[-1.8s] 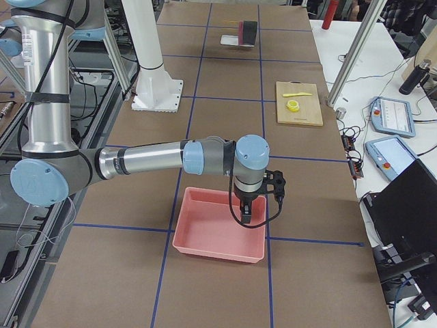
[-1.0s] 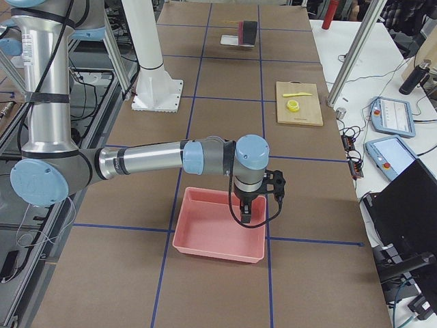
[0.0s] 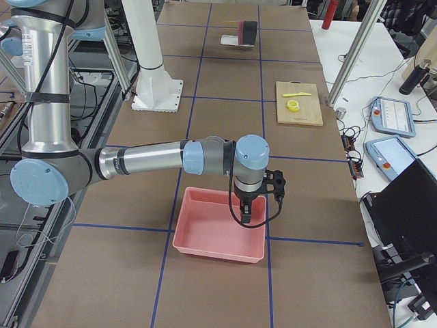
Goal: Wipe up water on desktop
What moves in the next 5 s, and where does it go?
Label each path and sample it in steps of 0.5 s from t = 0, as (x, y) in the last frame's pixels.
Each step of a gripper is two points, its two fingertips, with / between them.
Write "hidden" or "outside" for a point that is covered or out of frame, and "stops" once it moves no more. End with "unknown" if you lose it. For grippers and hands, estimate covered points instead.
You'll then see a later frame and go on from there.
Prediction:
robot's left gripper: outside outside outside outside outside (253, 4)/(256, 7) (251, 18)/(254, 20) (249, 20)/(253, 22) (248, 21)/(251, 23) stops
robot's right gripper: (244, 194)/(244, 219) (244, 194)/(245, 218) (244, 193)/(245, 217) (248, 190)/(249, 214) (247, 190)/(249, 214) (248, 186)/(249, 211) (248, 184)/(250, 208) (249, 183)/(251, 207) stops

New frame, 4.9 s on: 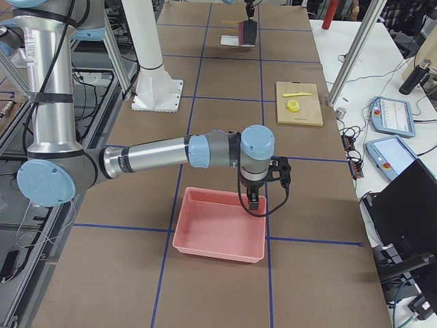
grey and pink cloth: (248, 33) (248, 30) (249, 26) (257, 20) (264, 17) (266, 31) (267, 45) (265, 55) (262, 64) (259, 73) (252, 73)
robot's left gripper: (249, 24)/(250, 25) (249, 24)/(249, 24) (250, 17)/(250, 17) (256, 7)/(256, 7) (269, 10)/(269, 10) (269, 30)/(270, 30) (270, 42)/(270, 42) (271, 54)/(272, 54) (268, 62)/(268, 62) (263, 65)/(264, 65) (257, 61)/(258, 61)
robot's right gripper: (250, 181)/(252, 205) (250, 181)/(252, 205) (251, 180)/(253, 204) (252, 171)/(256, 195) (257, 143)/(265, 164) (267, 96)/(277, 114) (261, 82)/(272, 96) (243, 71)/(254, 82) (234, 66)/(245, 76) stops

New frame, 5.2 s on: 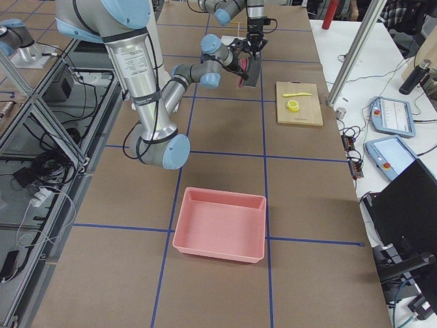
grey and pink cloth: (249, 72) (248, 73) (247, 75) (246, 75) (246, 76) (246, 84) (249, 97) (248, 118) (247, 138) (243, 150) (230, 137)
robot's left gripper: (254, 61)/(255, 61) (251, 63)/(251, 63) (250, 65)/(251, 65) (250, 65)/(251, 65) (250, 65)/(251, 65) (247, 62)/(257, 63) (249, 53)/(263, 54) (250, 35)/(262, 37) (252, 28)/(263, 31) stops
robot's right gripper: (236, 69)/(247, 79) (237, 70)/(246, 79) (240, 74)/(244, 77) (241, 74)/(242, 76) (241, 74)/(241, 75) (242, 77)/(243, 77) (247, 91)/(247, 91) (251, 116)/(251, 116) (253, 142)/(253, 142) (242, 147)/(242, 147) (228, 138)/(228, 138)

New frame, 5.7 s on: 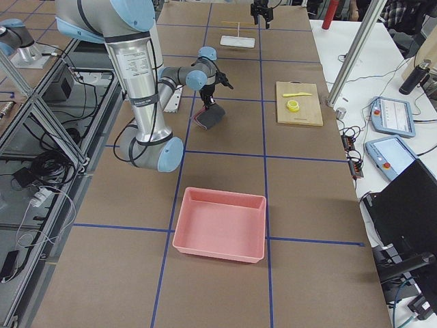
grey and pink cloth: (210, 116) (213, 119) (216, 121) (225, 131) (235, 142) (239, 147) (232, 140) (229, 139) (226, 137) (226, 138) (237, 145)
robot's right gripper: (207, 111)/(207, 111) (208, 103)/(208, 104) (218, 119)/(218, 120) (235, 133)/(235, 133) (244, 145)/(244, 146) (244, 152)/(244, 152) (224, 137)/(224, 138) (202, 128)/(202, 129) (210, 132)/(210, 133) (228, 139)/(228, 139) (240, 147)/(240, 147)

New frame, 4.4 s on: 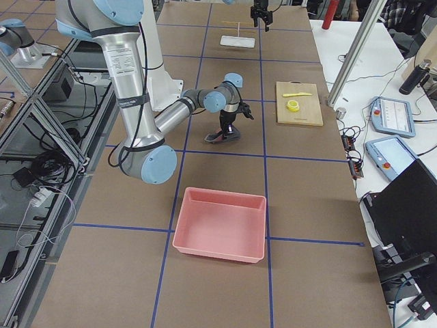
grey and pink cloth: (223, 136) (235, 143) (245, 148) (255, 150) (253, 164) (235, 194) (216, 224) (211, 232) stops
robot's left gripper: (255, 28)/(265, 33) (256, 29)/(266, 33) (256, 29)/(266, 33) (256, 29)/(266, 33) (256, 29)/(266, 33) (257, 27)/(267, 30) (259, 13)/(268, 18) outside outside outside outside
robot's right gripper: (223, 139)/(223, 139) (238, 144)/(238, 145) (249, 149)/(250, 149) (261, 139)/(262, 139) (249, 169)/(249, 170) (217, 202)/(218, 203) (210, 208)/(213, 220) (214, 203)/(218, 226) (216, 201)/(218, 225) (220, 203)/(221, 227) (233, 195)/(234, 218)

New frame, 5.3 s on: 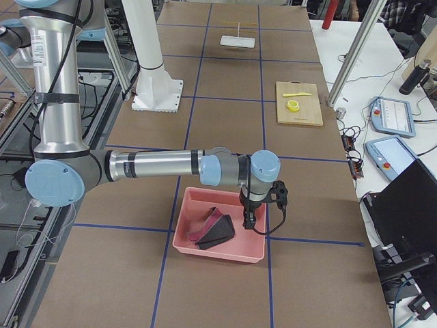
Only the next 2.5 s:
robot's right gripper: (243, 201)/(245, 224) (248, 209)/(250, 233) (250, 206)/(250, 231) (248, 203)/(247, 228) stops

